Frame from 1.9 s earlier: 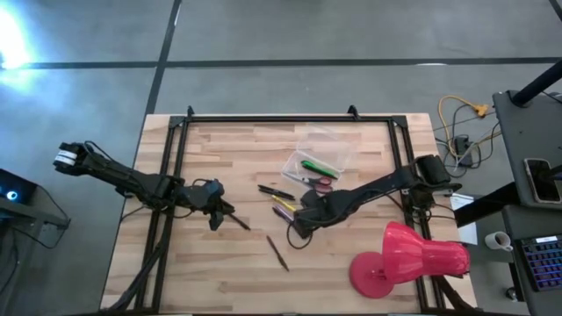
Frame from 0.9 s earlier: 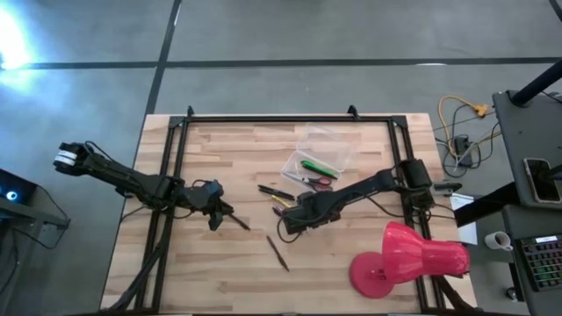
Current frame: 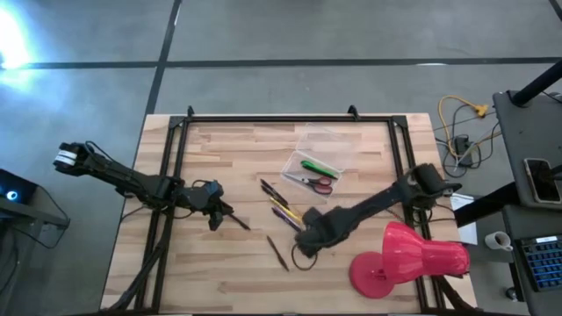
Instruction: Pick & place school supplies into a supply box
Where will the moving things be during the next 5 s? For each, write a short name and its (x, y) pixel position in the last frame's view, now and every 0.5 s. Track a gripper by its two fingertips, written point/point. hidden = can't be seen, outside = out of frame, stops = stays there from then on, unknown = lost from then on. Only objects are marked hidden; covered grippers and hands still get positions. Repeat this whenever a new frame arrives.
orange pen: hidden (317, 186) hidden hidden hidden (312, 174) stops
dark brown pen: (236, 219) (236, 219) (236, 219) (236, 219) (236, 219) (236, 219) (236, 219) (236, 219) (238, 220) (239, 223) (253, 215)
robot's left gripper: (233, 210)/(233, 211) (234, 210)/(234, 211) (235, 210)/(235, 211) (237, 210)/(238, 211) (240, 213)/(240, 214) (236, 220)/(236, 222) (234, 219)/(233, 226) (240, 223)/(237, 229) (243, 221)/(241, 227) (240, 228)/(238, 231) (257, 221)/(257, 221)
robot's right gripper: (318, 232)/(319, 231) (327, 195)/(327, 194) (324, 178)/(324, 178) (323, 188)/(325, 187) (319, 191)/(323, 183) (316, 211)/(321, 199) (317, 220)/(323, 205) (317, 222)/(324, 206) (317, 221)/(324, 206) (317, 222)/(325, 207) (316, 214)/(327, 206)

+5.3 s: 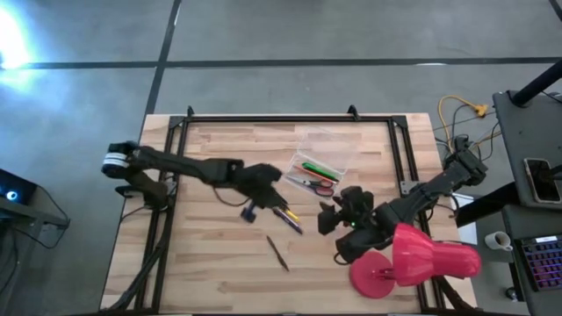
dark brown pen: (273, 198) (290, 191) (306, 183) (316, 178) stops
black pen: hidden hidden hidden (274, 191) (274, 191) (274, 191) (274, 191) (275, 193) (276, 191) (279, 189) (305, 170)
robot's left gripper: (278, 203)/(277, 203) (313, 181)/(312, 182) (323, 175)/(321, 179) (307, 173)/(305, 179) (277, 182)/(275, 187) (273, 181)/(271, 187) (273, 187)/(272, 192) (273, 188)/(271, 193) (270, 193)/(270, 193) (271, 187)/(271, 188) (308, 172)/(308, 173)
robot's right gripper: (321, 203)/(333, 198) (323, 193)/(333, 188) (332, 183)/(343, 176) (328, 178)/(340, 173) (312, 189)/(322, 182) (309, 193)/(319, 186) (309, 192)/(319, 186) (309, 192)/(320, 185) (310, 192)/(321, 185) (329, 184)/(340, 178) (332, 180)/(343, 175)

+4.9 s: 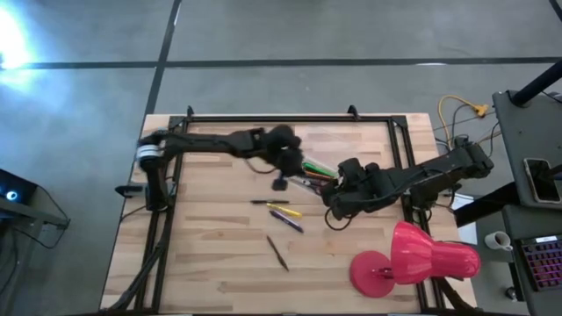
black pen with olive band: (270, 202) (270, 202) (270, 202) (270, 202) (270, 202) (270, 202) (273, 200) (288, 188) (303, 176) (310, 175) (311, 178)
robot's left gripper: (303, 172)/(303, 172) (300, 174)/(300, 175) (305, 169)/(305, 174) (279, 171)/(277, 178) (256, 196)/(255, 204) (260, 197)/(259, 204) (266, 200)/(266, 205) (263, 194)/(263, 195) (297, 167)/(296, 168) (310, 170)/(309, 172) (307, 168)/(306, 174)
robot's right gripper: (332, 179)/(344, 173) (335, 186)/(346, 180) (335, 183)/(346, 176) (335, 182)/(346, 175) (334, 177)/(346, 171) (333, 176)/(345, 171) (333, 177)/(345, 171) (334, 177)/(346, 171) (335, 172)/(347, 167) (342, 171)/(355, 167) (343, 170)/(356, 164)

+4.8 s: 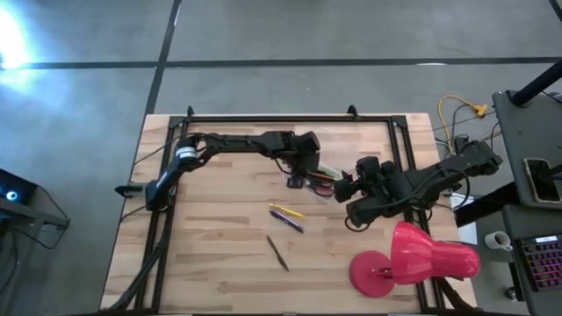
yellow pen: (286, 211) (286, 211) (286, 211) (286, 211) (286, 211) hidden hidden (300, 160) (304, 161) (306, 162) (317, 168)
robot's left gripper: (307, 167)/(306, 173) (296, 180)/(295, 186) (271, 194)/(271, 201) (254, 193)/(255, 199) (252, 194)/(253, 199) (249, 195)/(251, 201) (250, 195)/(251, 201) (252, 194)/(254, 199) (256, 190)/(259, 195) (274, 150)/(278, 153) (297, 158)/(299, 161)
robot's right gripper: (343, 171)/(355, 167) (341, 173)/(353, 166) (314, 203)/(322, 194) (299, 221)/(303, 209) (294, 219)/(299, 209) (296, 211)/(299, 207) (292, 201)/(292, 200) (312, 169)/(312, 168) (321, 190)/(321, 189) (324, 200)/(324, 200) (329, 205)/(329, 204)

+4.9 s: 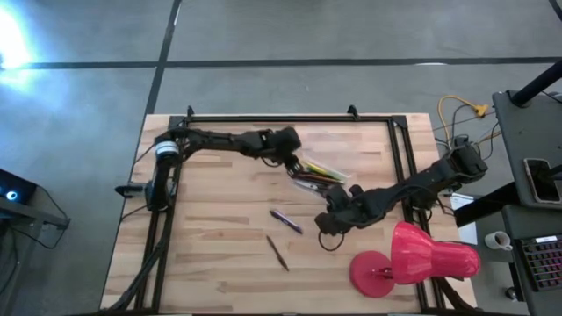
brown pen: (278, 253) (278, 253) (278, 253) (278, 253) (278, 253) (278, 253) (278, 253) (278, 253) (276, 254) (271, 250) (286, 224)
robot's left gripper: (294, 157)/(297, 160) (296, 156)/(298, 159) (302, 169)/(304, 172) (296, 149)/(298, 152) (302, 167)/(304, 170) (290, 180)/(290, 183) (265, 232)/(263, 237) (272, 241)/(269, 247) (277, 247)/(272, 253) (269, 247)/(269, 247) (275, 209)/(274, 210)
robot's right gripper: (327, 205)/(327, 205) (332, 204)/(332, 204) (333, 204)/(333, 204) (333, 204)/(333, 204) (333, 204)/(334, 204) (329, 211)/(329, 211) (323, 220)/(324, 219) (321, 224)/(326, 218) (320, 224)/(326, 216) (318, 225)/(324, 217) (314, 209)/(320, 202)

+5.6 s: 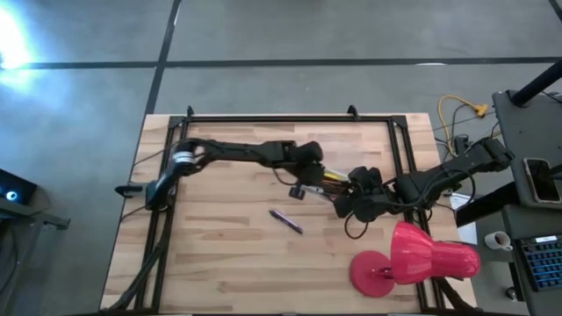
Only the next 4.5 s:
clear plastic supply box: (330, 166) (323, 168) (316, 170) (311, 171) stops
orange pen: (324, 181) (317, 181) (311, 182) (305, 183) stops
dark brown pen: (323, 183) (316, 184) (309, 185) (304, 186) stops
black pen: (321, 178) (314, 178) (307, 178) (302, 178) stops
black pen with olive band: (319, 184) (312, 185) (306, 186) (300, 187) stops
yellow pen: (322, 174) (316, 174) (309, 174) (304, 175) stops
brown pen: (322, 180) (315, 181) (307, 182) (301, 183) stops
purple pen: (288, 221) (288, 221) (288, 221) (288, 221) (288, 221) (288, 221) (288, 221) (289, 220) (291, 214) (291, 208)
green utility knife: (329, 176) (323, 178) (317, 180) (312, 181) stops
red-handled scissors: (328, 191) (322, 193) (315, 194) (309, 196) (308, 195) (308, 195) (307, 195) (307, 195) (307, 195) hidden
robot's left gripper: (316, 179)/(315, 179) (313, 182)/(312, 186) (289, 184)/(288, 188) (272, 174)/(272, 179) (256, 192)/(257, 197) stops
robot's right gripper: (335, 188)/(341, 183) (337, 188)/(342, 184) (337, 188)/(343, 184) (318, 213)/(322, 207) (299, 229)/(301, 226) (293, 225)/(295, 222) (295, 224)/(297, 220) (299, 223)/(301, 219) (303, 224)/(303, 223) (297, 199)/(297, 199)

